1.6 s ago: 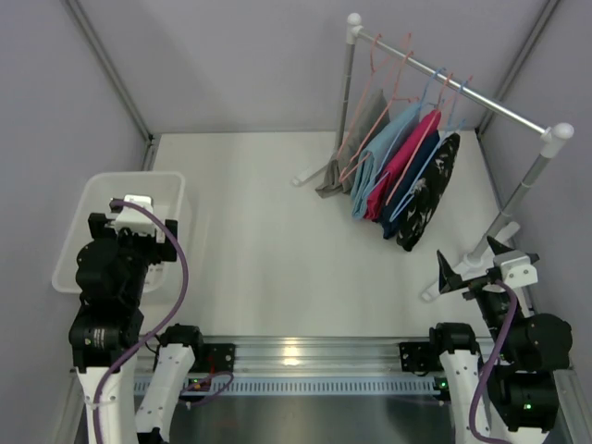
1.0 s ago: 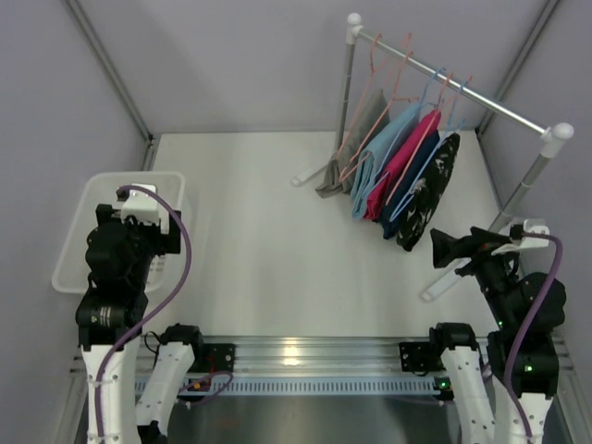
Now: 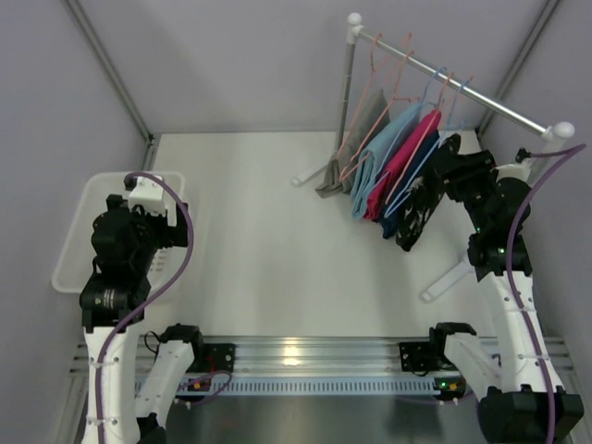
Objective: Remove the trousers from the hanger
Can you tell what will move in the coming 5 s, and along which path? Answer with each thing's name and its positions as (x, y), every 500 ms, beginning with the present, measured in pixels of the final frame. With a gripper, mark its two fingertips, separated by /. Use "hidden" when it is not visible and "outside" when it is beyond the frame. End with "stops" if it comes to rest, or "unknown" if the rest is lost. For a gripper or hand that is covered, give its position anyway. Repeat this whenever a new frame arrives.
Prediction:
black and white patterned trousers: (427, 192) (427, 192) (428, 191) (429, 188) (428, 190) (431, 192) (441, 178) (458, 198) (423, 234) (363, 247) (335, 222)
light blue hanger: (431, 154) (432, 154) (432, 154) (432, 153) (433, 154) (438, 159) (443, 157) (463, 196) (431, 217) (391, 195) (359, 154)
pink hanger: (423, 138) (423, 138) (423, 138) (423, 138) (423, 138) (425, 136) (424, 137) (425, 135) (428, 133) stops
robot's left gripper: (142, 211)/(184, 216) (143, 211)/(185, 215) (146, 209)/(187, 214) (150, 210)/(190, 215) (152, 211)/(191, 216) (155, 205)/(194, 209) (155, 199)/(194, 202) (156, 195)/(195, 198) (154, 204)/(194, 207) (155, 217)/(195, 220) (154, 202)/(194, 205)
robot's right gripper: (435, 152)/(440, 162) (448, 149)/(453, 158) (432, 150)/(439, 160) (416, 152)/(418, 156) (407, 147)/(408, 148) (411, 151)/(412, 151) (414, 148)/(414, 148) (429, 185)/(430, 185) (393, 227)/(393, 227) (395, 233)/(395, 233) (332, 177)/(331, 177)

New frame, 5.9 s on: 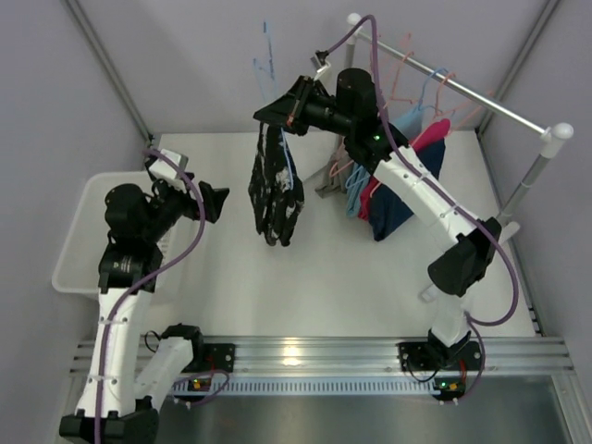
black and white patterned trousers: (276, 183) (289, 177) (275, 175) (287, 170) (278, 173) (279, 172) (281, 169) (279, 166) (282, 165) (279, 166) (262, 149)
light blue hanger: (275, 109) (279, 104) (274, 103) (279, 102) (267, 107) (265, 107) (265, 102) (262, 99) (265, 96) (259, 101) (263, 102)
robot's left gripper: (195, 174)/(228, 189) (243, 174)/(274, 193) (238, 169)/(270, 183) (235, 165)/(267, 176) (240, 161)/(273, 173) (239, 161)/(274, 172) (247, 164)/(281, 176) (247, 158)/(282, 168) (244, 155)/(281, 160) (250, 158)/(283, 166) (251, 143)/(263, 146)
robot's right gripper: (254, 116)/(254, 116) (252, 110)/(253, 110) (252, 107)/(252, 108) (249, 108)/(249, 108) (242, 116)/(243, 117) (241, 114)/(241, 114) (241, 106)/(241, 106) (236, 103)/(236, 103) (240, 99)/(240, 100) (233, 106)/(233, 106) (239, 103)/(239, 103)

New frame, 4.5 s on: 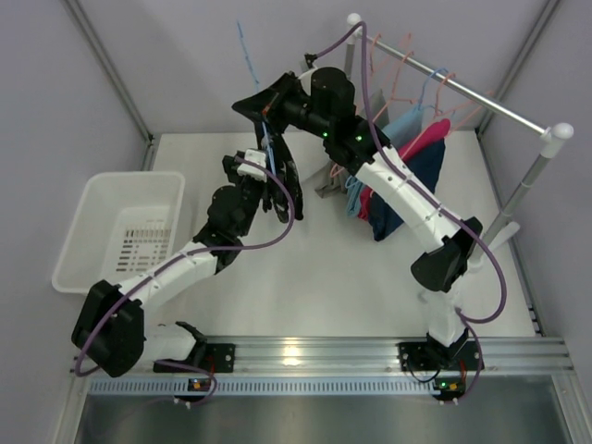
black and white patterned trousers: (278, 166) (261, 148) (259, 159) (250, 142) (217, 101) (141, 108) (53, 208) (69, 263) (89, 252) (132, 237) (136, 238)
light blue hanger: (259, 102) (264, 102) (274, 117) (289, 138) (294, 164) (289, 169) (285, 169) (280, 170) (277, 172) (278, 163) (330, 161)
robot's left gripper: (250, 157)/(282, 165) (253, 143)/(262, 146) (249, 153)/(253, 154) (234, 129)/(238, 130) (196, 71)/(201, 71) (121, 74)/(126, 74) outside (16, 256)/(19, 253) (80, 213)/(84, 212) (122, 208)/(147, 206) (106, 175)/(150, 174)
robot's right gripper: (233, 106)/(233, 107) (239, 103)/(240, 104) (258, 123)/(258, 124) (270, 146)/(270, 146) (276, 176)/(276, 177) (269, 179)/(270, 179) (266, 176)/(267, 176) (261, 179)/(261, 179) (258, 184)/(259, 184) (260, 175)/(260, 175) (301, 162)/(301, 162)

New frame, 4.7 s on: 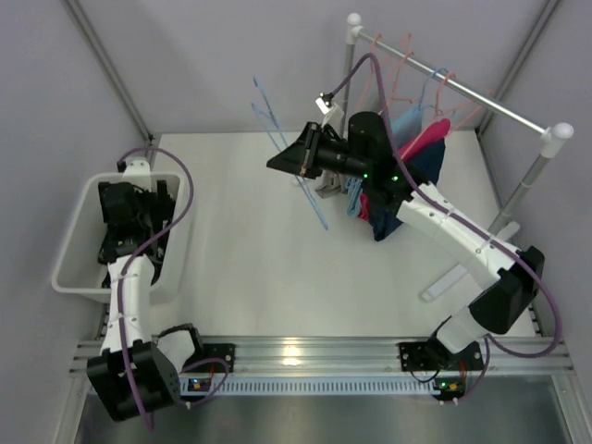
light blue hanger: (289, 154) (366, 168) (456, 208) (456, 195) (464, 181) (479, 173) (479, 176) (481, 170) (480, 166) (479, 172) (480, 178)
robot's left gripper: (118, 203)/(155, 201) (107, 174)/(153, 174) (114, 170)/(158, 167) (115, 163)/(158, 160) (116, 161)/(159, 160) (118, 155)/(160, 153) stops
robot's right gripper: (268, 163)/(268, 163) (347, 179)/(347, 179) (426, 213)/(427, 213) (440, 210)/(440, 210) (437, 173)/(438, 173) (460, 162)/(460, 163) (454, 171)/(456, 178) (458, 176)/(472, 195) (464, 170)/(483, 179) (404, 141)/(416, 152) (405, 139)/(417, 149)

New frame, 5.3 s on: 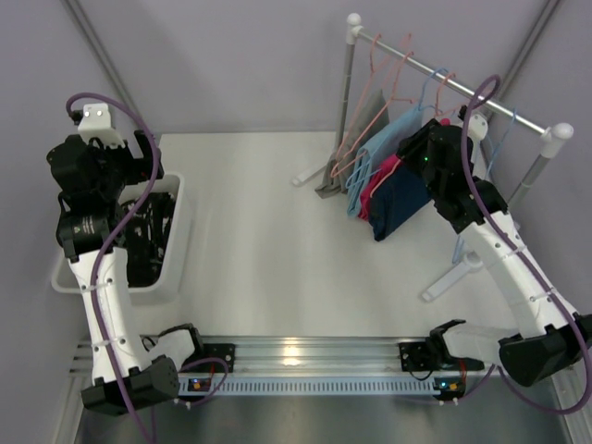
navy denim trousers: (406, 189) (406, 189) (404, 189) (415, 190) (420, 224) (393, 240) (362, 219) (299, 200) (283, 190) (280, 189) (274, 189)
pink hanger: (429, 132) (429, 132) (426, 132) (447, 131) (444, 164) (420, 189) (371, 155) (291, 126) (266, 115) stops
robot's left gripper: (117, 153)/(158, 150) (117, 155)/(158, 152) (117, 156)/(159, 154) (118, 156)/(159, 153) (118, 157)/(160, 154) (122, 165)/(164, 163) (125, 180)/(167, 176) (142, 190)/(183, 194) (175, 193)/(208, 204) (232, 182)/(260, 201) (240, 178)/(267, 196)
robot's right gripper: (403, 142)/(414, 150) (397, 138)/(407, 145) (402, 140)/(402, 141) (423, 125)/(424, 125) (418, 155)/(418, 155) (388, 197)/(388, 197) (361, 185)/(361, 184) (259, 130)/(259, 130) (239, 127)/(239, 127) stops

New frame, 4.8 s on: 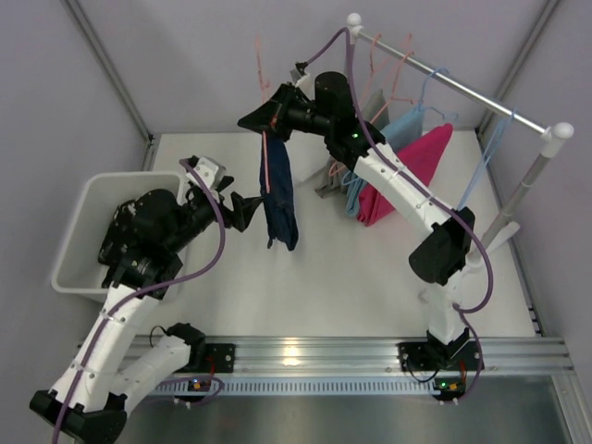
navy denim trousers: (278, 189) (268, 190) (274, 186) (266, 170) (270, 152) (277, 136) (286, 131) (288, 127) (275, 125) stops
pink hanger: (265, 114) (261, 121) (258, 128) (264, 127) (268, 117) (270, 108) (272, 104) (272, 102) (266, 103) stops
robot's left gripper: (234, 178)/(261, 197) (238, 175)/(265, 190) (241, 170)/(269, 184) (229, 154)/(262, 164) (239, 160)/(271, 173) (253, 160)/(285, 173) (219, 159)/(253, 171) (244, 165)/(276, 179) (241, 156)/(273, 167) (231, 157)/(266, 171) (245, 158)/(277, 171)
robot's right gripper: (238, 124)/(238, 124) (236, 129)/(236, 129) (231, 137)/(231, 137) (235, 136)/(235, 137) (239, 120)/(239, 121) (237, 113)/(237, 113) (238, 107)/(238, 107) (238, 103)/(238, 104) (229, 106)/(229, 107) stops

